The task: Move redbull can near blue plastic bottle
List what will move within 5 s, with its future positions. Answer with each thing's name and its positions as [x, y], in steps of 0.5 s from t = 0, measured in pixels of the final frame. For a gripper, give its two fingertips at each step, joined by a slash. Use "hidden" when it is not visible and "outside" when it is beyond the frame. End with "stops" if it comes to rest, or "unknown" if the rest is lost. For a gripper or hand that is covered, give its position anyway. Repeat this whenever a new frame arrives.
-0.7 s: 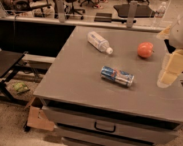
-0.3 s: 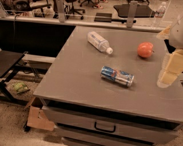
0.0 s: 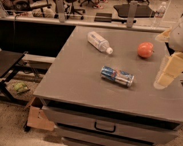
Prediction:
blue and silver Red Bull can: [117, 76] [117, 76] [117, 76] [117, 76] [115, 77] [113, 73] [113, 62] [112, 58] [109, 58] [108, 60] [110, 59]
robot gripper: [157, 86]/[156, 39] [145, 92]/[152, 51] [130, 92]/[141, 58] [123, 94]/[135, 62] [118, 91]/[126, 68] [116, 82]/[120, 70] [116, 68]/[121, 59] [114, 63]/[119, 56] [111, 62]/[116, 55] [109, 64]/[115, 57] [109, 69]/[121, 57]

